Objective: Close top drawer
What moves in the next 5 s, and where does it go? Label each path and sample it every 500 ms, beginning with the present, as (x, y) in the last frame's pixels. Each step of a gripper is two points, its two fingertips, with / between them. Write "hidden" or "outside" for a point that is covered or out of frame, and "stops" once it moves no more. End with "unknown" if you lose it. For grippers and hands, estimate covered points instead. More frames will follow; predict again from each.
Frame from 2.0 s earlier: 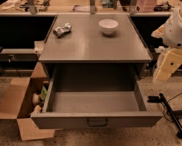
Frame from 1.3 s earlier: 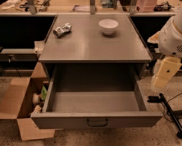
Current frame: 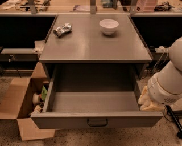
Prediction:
grey top drawer: (96, 98) (96, 98) (96, 98) (96, 98) (96, 98) (96, 97) (96, 96) (96, 96) (96, 92) (96, 87) (96, 87)
robot gripper with yellow fingers: (139, 103)/(140, 109) (139, 115)/(141, 119) (137, 125)/(139, 129) (135, 131)/(136, 134) (131, 127)/(133, 131) (129, 124)/(131, 128) (129, 123)/(130, 127) (129, 123)/(130, 127) (128, 114)/(134, 136) (127, 105)/(136, 143) (126, 108)/(131, 134)

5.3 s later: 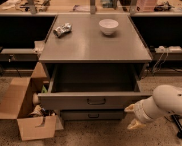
grey top drawer: (96, 87) (96, 87) (96, 87) (95, 85) (95, 85) (95, 85) (95, 82) (95, 79) stops
robot gripper with yellow fingers: (125, 110)/(128, 128) (124, 110)/(125, 114) (123, 104)/(124, 107) (121, 101)/(122, 104) (120, 100)/(121, 103) (120, 99)/(121, 106) (120, 91)/(124, 112) (120, 85)/(126, 115) (118, 86)/(122, 104) (117, 87)/(118, 94) (116, 87)/(117, 90)

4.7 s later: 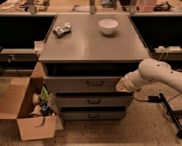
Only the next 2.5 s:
robot gripper with yellow fingers: (116, 87)/(117, 90) (116, 87)/(117, 90) (116, 88)/(117, 90) (116, 82)/(121, 101) (116, 80)/(122, 105) (119, 74)/(125, 105)

